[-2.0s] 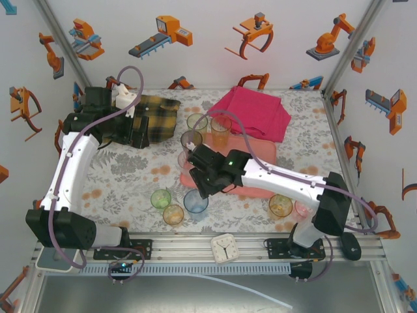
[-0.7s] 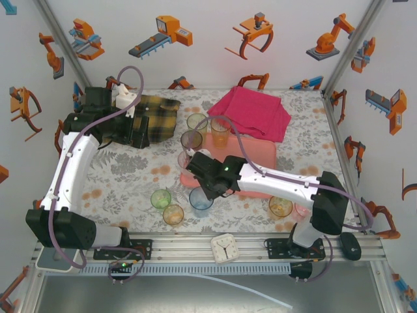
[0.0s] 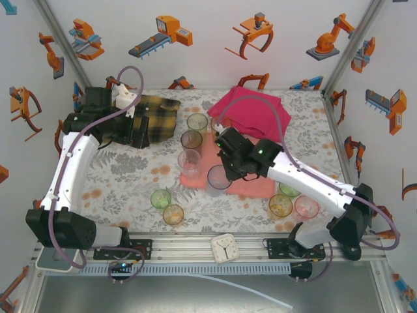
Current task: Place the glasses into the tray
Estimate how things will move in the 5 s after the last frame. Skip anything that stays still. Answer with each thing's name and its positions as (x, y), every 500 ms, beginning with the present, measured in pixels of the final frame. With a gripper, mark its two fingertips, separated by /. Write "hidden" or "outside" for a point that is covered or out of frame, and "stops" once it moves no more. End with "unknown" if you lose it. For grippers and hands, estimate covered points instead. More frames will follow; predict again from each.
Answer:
tall blue glass: (219, 181) (219, 165) (219, 149) stops
robot's left gripper: (127, 126)/(149, 133) (127, 126)/(149, 132) (127, 126)/(149, 133) (127, 126)/(149, 133) (127, 126)/(149, 133) (127, 126)/(149, 133) (127, 126)/(149, 133) (126, 126)/(148, 133) (126, 128)/(148, 136) (128, 151)/(148, 160) (128, 150)/(149, 159)
robot's right gripper: (226, 165)/(228, 165) (235, 140)/(237, 139) (227, 135)/(229, 134) (225, 137)/(227, 136) (224, 136)/(226, 136) (222, 137)/(226, 136) (220, 136)/(228, 134) (223, 129)/(233, 126) (266, 142)/(276, 143) (281, 162)/(292, 165) (279, 166)/(289, 169)

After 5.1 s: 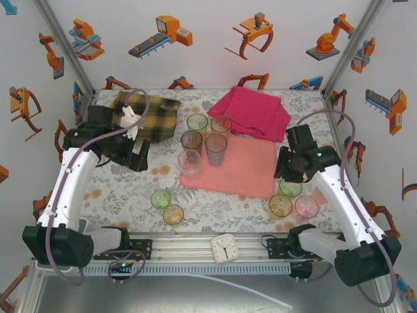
short green glass: (290, 187) (290, 187) (290, 187) (290, 187) (290, 187) (291, 186) (291, 182) (291, 173) (280, 168) (270, 164) (254, 166)
robot's left gripper: (128, 147)/(149, 157) (129, 142)/(150, 151) (130, 142)/(150, 151) (130, 141)/(151, 150) (130, 141)/(151, 150) (130, 141)/(151, 150) (129, 140)/(150, 148) (129, 139)/(150, 147) stops
robot's right gripper: (280, 166)/(289, 169) (280, 166)/(289, 169) (280, 170)/(288, 172) (281, 172)/(287, 173) (281, 172)/(287, 173) (283, 172)/(285, 173) (284, 172)/(285, 172) (284, 158)/(284, 158) (282, 153)/(283, 153) (262, 148)/(263, 148) (234, 157)/(234, 157)

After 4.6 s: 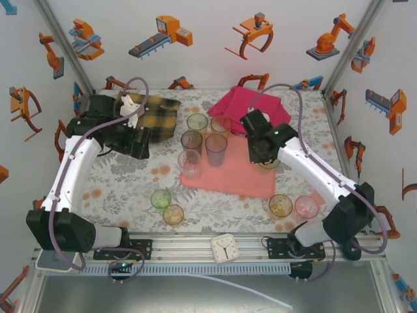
short green glass: (268, 163) (250, 167) (232, 172) (222, 174) (217, 174) stops
robot's right gripper: (257, 150)/(258, 150) (230, 159)/(230, 159) (215, 163)/(215, 163) (209, 165)/(209, 165) (205, 167)/(206, 167) (203, 167)/(205, 167) (201, 168)/(208, 166) (202, 166)/(209, 163) (217, 157)/(227, 154) (263, 183)/(274, 184) (266, 190)/(278, 192)

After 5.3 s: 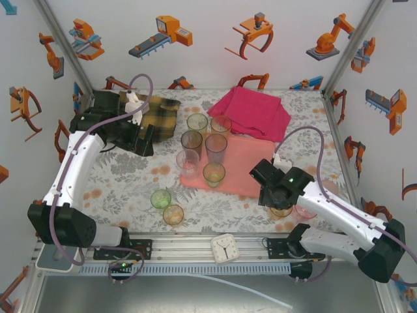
short amber glass: (280, 207) (280, 207) (279, 207) (280, 207) (271, 171) (255, 142) (247, 137) stops
robot's right gripper: (268, 192)/(279, 194) (266, 193)/(275, 195) (269, 194)/(272, 195) (271, 194)/(272, 194) (262, 158)/(262, 158) (246, 132)/(246, 132) (237, 126)/(238, 126) (237, 127)/(238, 127) (237, 129)/(239, 128) stops

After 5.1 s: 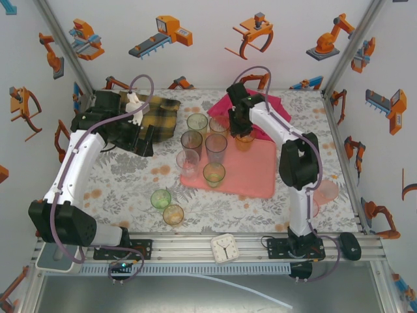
robot's right gripper: (235, 128)/(241, 127) (237, 122)/(245, 121) (278, 140)/(289, 142) (291, 171)/(302, 175) (294, 189)/(305, 194) (295, 191)/(306, 197) (295, 192)/(306, 198) (295, 191)/(304, 196) (295, 191)/(301, 195) (295, 192)/(299, 194) (296, 193)/(296, 193)

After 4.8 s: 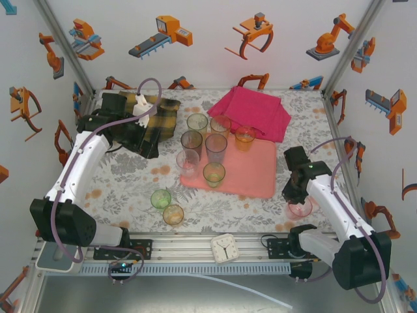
short pink glass: (299, 208) (300, 204) (295, 189) (276, 168) (255, 156) (248, 155) (246, 155) stops
robot's left gripper: (142, 135)/(161, 144) (142, 135)/(161, 144) (138, 133)/(157, 142) (132, 133)/(152, 140) stops
robot's right gripper: (296, 193)/(296, 194) (296, 192)/(296, 192) (294, 176)/(294, 176) (263, 153)/(263, 153) (244, 145)/(244, 145) (238, 146)/(238, 146) (234, 145)/(234, 145) (233, 145)/(233, 145) (234, 146)/(234, 146) stops

